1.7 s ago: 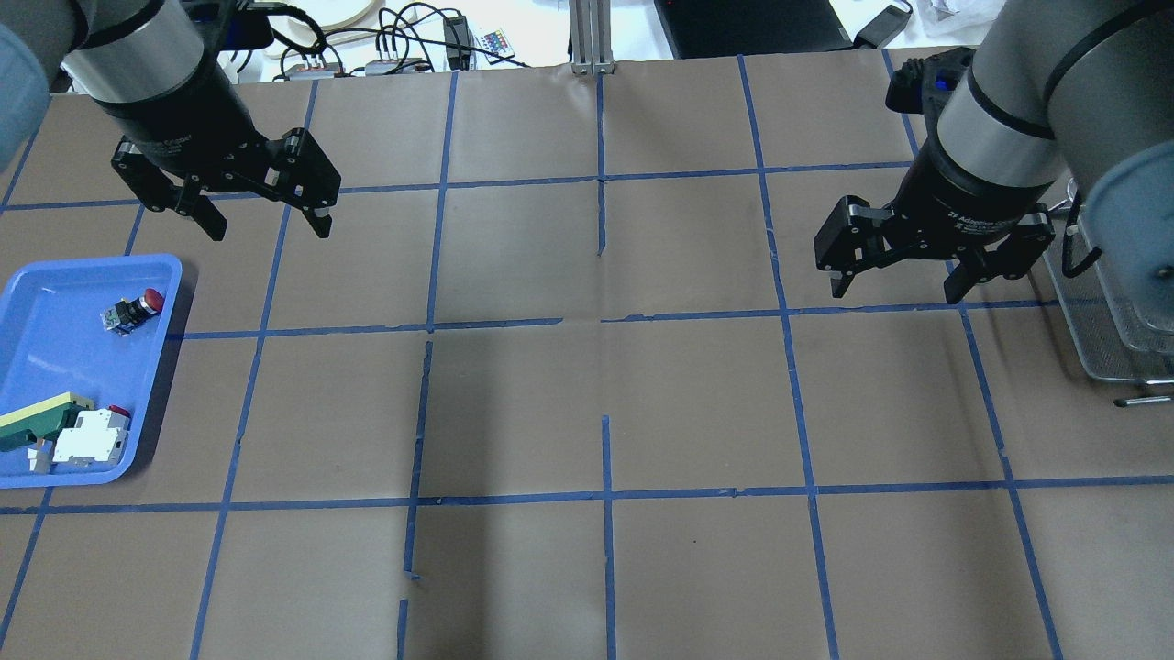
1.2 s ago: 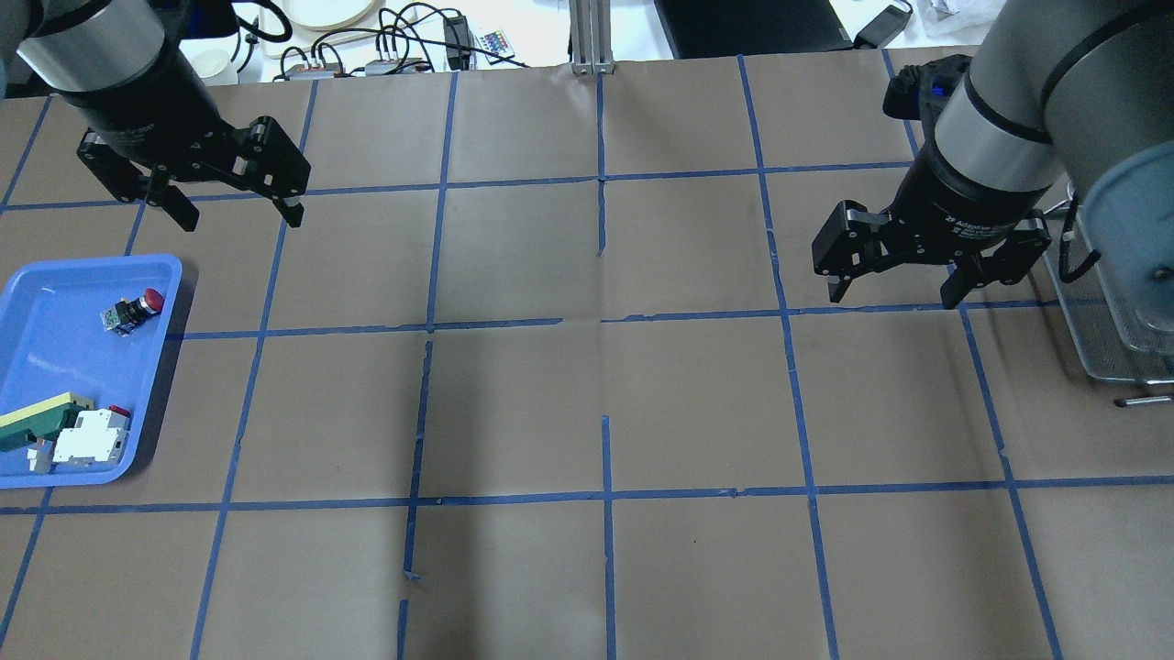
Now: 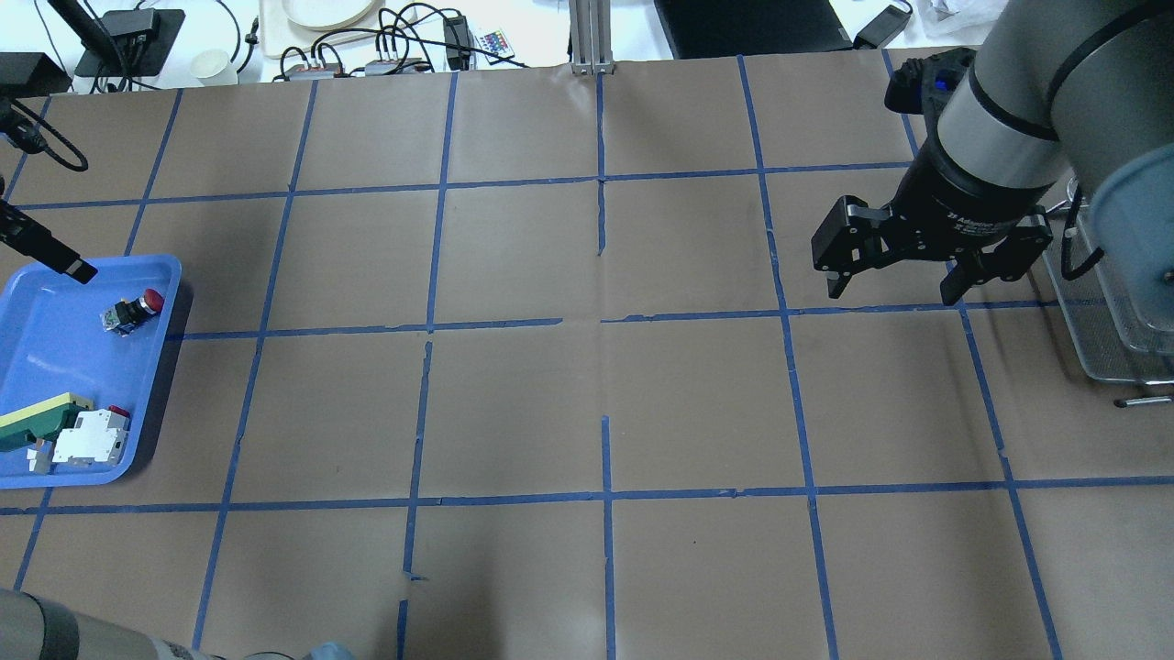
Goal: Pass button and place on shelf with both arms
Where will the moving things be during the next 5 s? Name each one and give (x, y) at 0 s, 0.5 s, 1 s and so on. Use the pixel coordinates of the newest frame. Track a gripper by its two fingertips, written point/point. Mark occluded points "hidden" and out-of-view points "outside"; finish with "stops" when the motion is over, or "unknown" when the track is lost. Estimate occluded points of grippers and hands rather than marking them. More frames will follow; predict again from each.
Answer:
red push button: (132, 312) (132, 312) (132, 312) (132, 312) (132, 312) (132, 312) (132, 312) (132, 311) (129, 305) (110, 286) (259, 310)
robot's left gripper: (46, 246)/(91, 274) (52, 254)/(79, 294) (78, 254)/(98, 299) (83, 263)/(103, 309) (103, 268)/(122, 316) (113, 277)/(131, 324) (105, 290)/(123, 335) (112, 299)/(127, 333) (112, 306)/(121, 325) (94, 288)/(102, 310) (239, 305)/(242, 334)

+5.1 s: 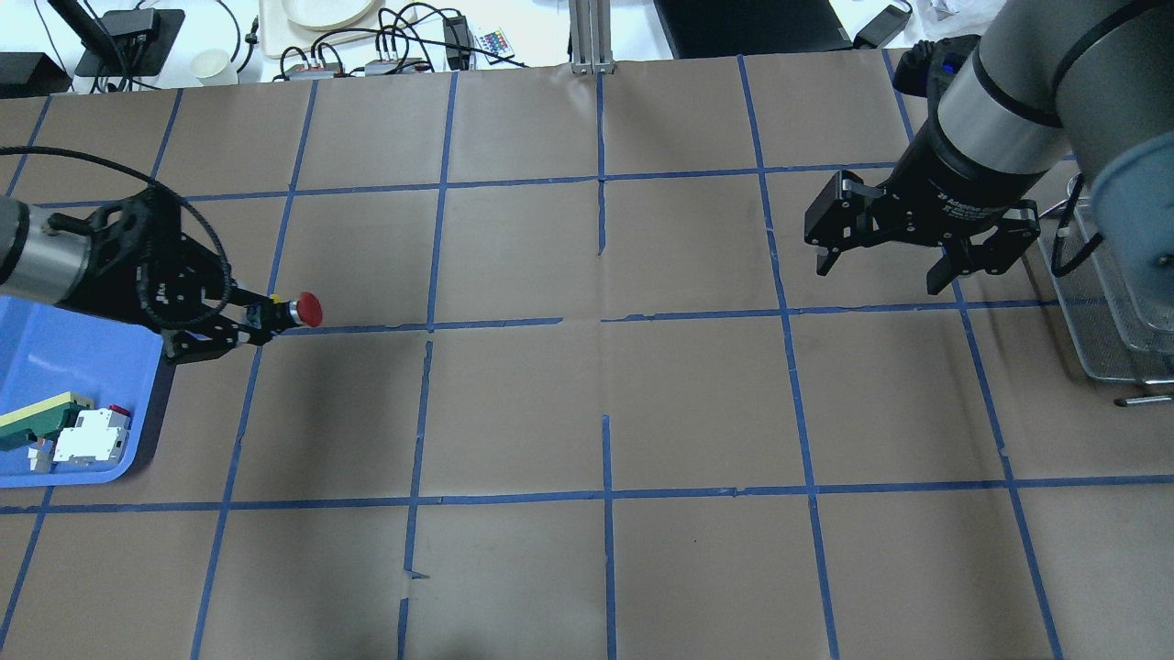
red push button: (282, 313) (395, 304) (489, 290) (533, 268) (576, 246) (596, 239) stops
robot's left gripper: (263, 308)/(265, 337) (379, 295)/(378, 328) (466, 275)/(462, 310) (520, 247)/(520, 283) (556, 233)/(559, 269) (567, 229)/(571, 265) stops
robot's right gripper: (828, 268)/(929, 286) (775, 256)/(865, 303) (720, 222)/(780, 305) (723, 177)/(753, 273) (711, 171)/(718, 269) (678, 204)/(683, 302) (660, 214)/(667, 311) (642, 223)/(651, 319) (629, 221)/(638, 313) (624, 205)/(632, 297) (634, 189)/(640, 280)

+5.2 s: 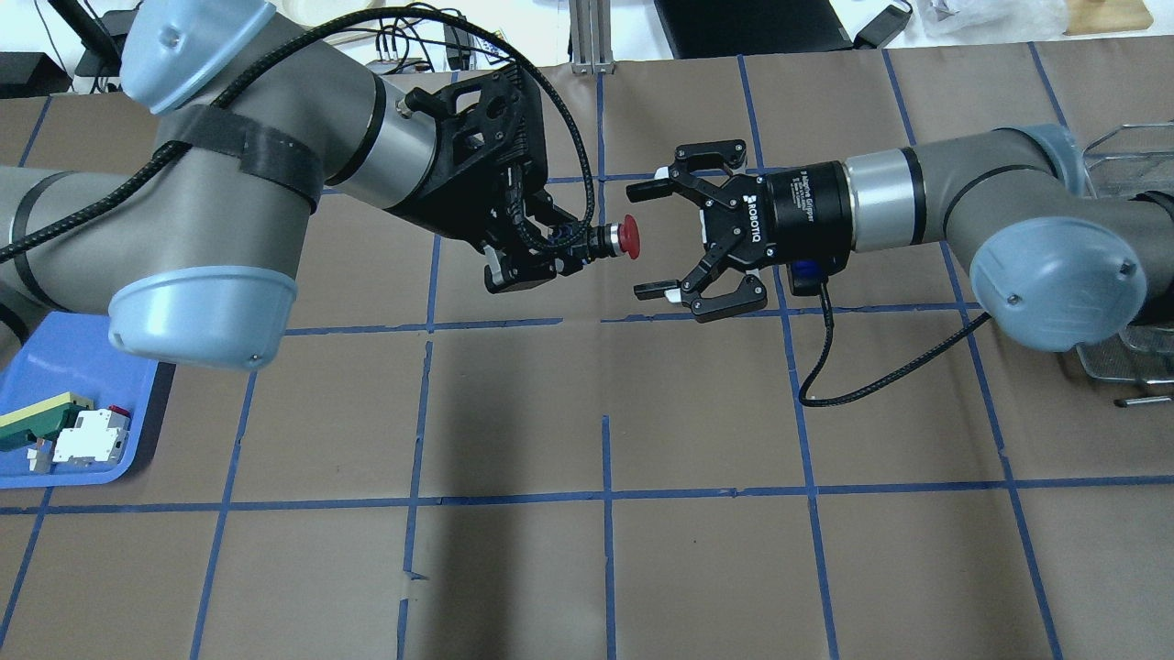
red push button: (602, 240) (602, 240) (602, 241) (602, 243) (607, 240) (658, 241) (776, 242) (987, 233) (1119, 216) hidden hidden
robot's left gripper: (571, 231)/(576, 267) (571, 230)/(576, 267) (572, 231)/(576, 267) (572, 231)/(577, 268) (559, 210)/(569, 288) (485, 193)/(506, 268) (348, 172)/(387, 223) (294, 178)/(351, 207) (270, 196)/(340, 208) (263, 209)/(340, 207) (244, 216)/(325, 209)
robot's right gripper: (630, 198)/(637, 288) (621, 207)/(628, 291) (615, 220)/(619, 280) (613, 226)/(615, 266) (617, 221)/(619, 261) (659, 220)/(669, 260) (766, 230)/(795, 261) (977, 226)/(1023, 233) outside outside outside

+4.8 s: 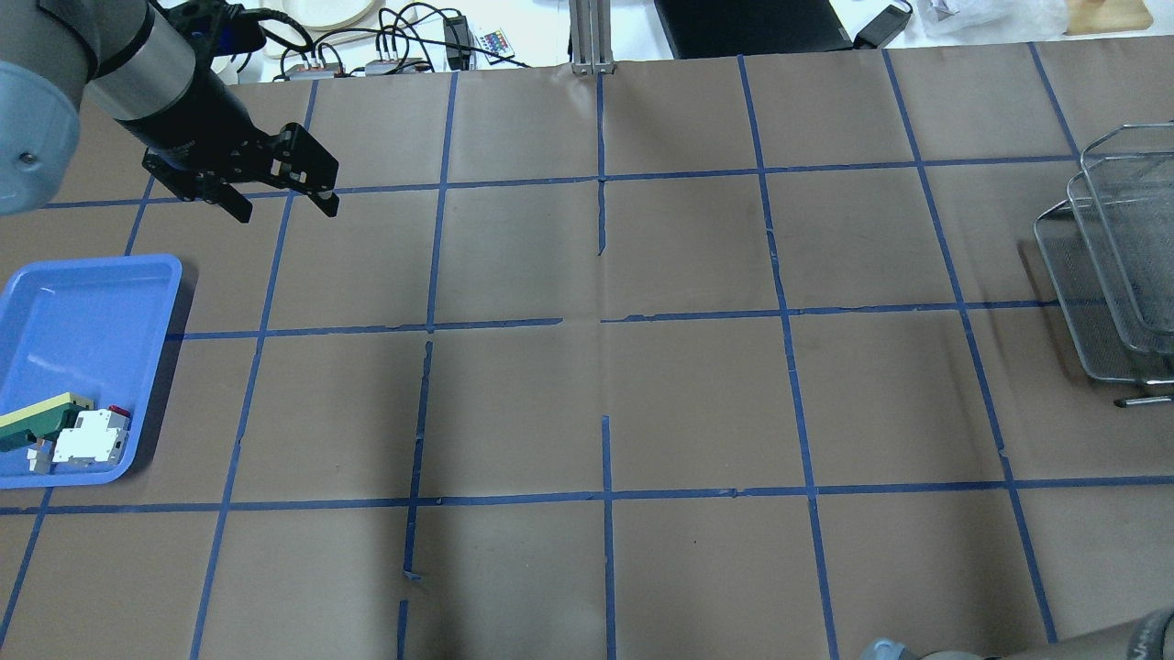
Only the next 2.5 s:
robot's left gripper: (255, 216)/(334, 209) (245, 217)/(326, 209) (240, 216)/(323, 205) (236, 215)/(320, 203) stops
robot's right gripper: outside outside outside outside (1033, 201)/(1142, 207) (854, 266)/(964, 269)

